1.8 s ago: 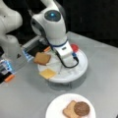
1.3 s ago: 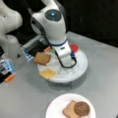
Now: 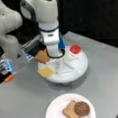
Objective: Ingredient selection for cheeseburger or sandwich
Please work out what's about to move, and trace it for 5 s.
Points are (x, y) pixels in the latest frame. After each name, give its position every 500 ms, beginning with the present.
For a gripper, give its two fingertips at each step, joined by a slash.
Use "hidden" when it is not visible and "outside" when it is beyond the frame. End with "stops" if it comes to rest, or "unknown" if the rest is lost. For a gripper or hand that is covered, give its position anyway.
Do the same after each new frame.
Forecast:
gripper: (53, 58)/(51, 47) (44, 63)/(45, 50) (35, 72)/(41, 57) (30, 74)/(40, 60) (32, 81)/(41, 67) (31, 81)/(40, 66) (34, 79)/(41, 65) (36, 78)/(42, 64) (38, 77)/(44, 63) (39, 76)/(45, 62) (41, 76)/(47, 62)

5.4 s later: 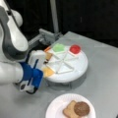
yellow cheese slice: (46, 72) (46, 72) (46, 72) (46, 72) (47, 71) (47, 70) (46, 69) (46, 70) (53, 75) (60, 86) (63, 96)
gripper: (42, 76)/(48, 62) (42, 76)/(48, 62) (42, 76)/(47, 62) (43, 75)/(48, 62) (44, 73)/(46, 66) (45, 69)/(45, 69) (44, 68)/(44, 68) (42, 67)/(42, 66) (48, 71)/(48, 70) (58, 85)/(59, 84) (61, 96)/(61, 95)

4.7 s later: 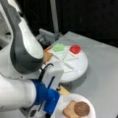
yellow cheese slice: (62, 91) (65, 99) (70, 105) (72, 108) (76, 109) (77, 110) (75, 110) (74, 110) (76, 108) (76, 107) (76, 107)
gripper: (59, 90)/(59, 89) (62, 99)/(63, 98) (68, 104)/(68, 104) (70, 107)/(70, 107) (74, 109)/(75, 108) (76, 108)/(76, 108) (73, 110)/(74, 109) (72, 109)/(73, 108) (72, 109)/(73, 108) (70, 114)/(75, 103) (65, 116)/(72, 101)

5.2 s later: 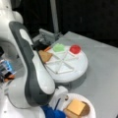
gripper: (60, 115)/(67, 99) (55, 111)/(64, 94) (52, 95)/(63, 80) (44, 75)/(56, 63) (54, 63)/(64, 53) (59, 59)/(69, 49) (58, 63)/(69, 54) (58, 64)/(70, 56) (57, 62)/(69, 54) (56, 64)/(68, 57) (57, 66)/(68, 58)

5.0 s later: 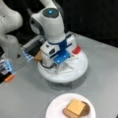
brown bread slice: (44, 57) (44, 57) (44, 57) (43, 60) (42, 63) (42, 66) (44, 68) (45, 71) (46, 72) (47, 72) (46, 71)
green lettuce leaf: hidden hidden hidden hidden hidden (48, 53) (45, 55) (43, 57) (42, 58) (42, 59) (43, 58)
red tomato slice: (75, 49) (75, 49) (75, 49) (71, 49) (68, 48) (64, 47) (60, 48) (56, 48) (54, 49) (54, 49) (55, 49)
gripper: (57, 66)/(68, 58) (58, 65)/(69, 57) (58, 66)/(67, 57) (59, 67)/(66, 57) (61, 67)/(65, 57) (62, 67)/(63, 57) (63, 66)/(61, 56) (63, 65)/(58, 56) (63, 65)/(58, 56) stops

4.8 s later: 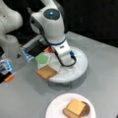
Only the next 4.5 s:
brown bread slice: (47, 72) (45, 70) (43, 67) (42, 65) stops
green lettuce leaf: (42, 59) (44, 56) (46, 54) (48, 52) stops
red tomato slice: (53, 49) (58, 48) (62, 48) (64, 47) stops
gripper: (64, 65)/(58, 56) (62, 62)/(57, 53) (60, 60)/(57, 51) (57, 57)/(54, 48) (53, 57)/(50, 48) (45, 57)/(44, 47) (34, 59)/(38, 47) (28, 61)/(36, 49) (22, 66)/(31, 52) (23, 68)/(32, 54)

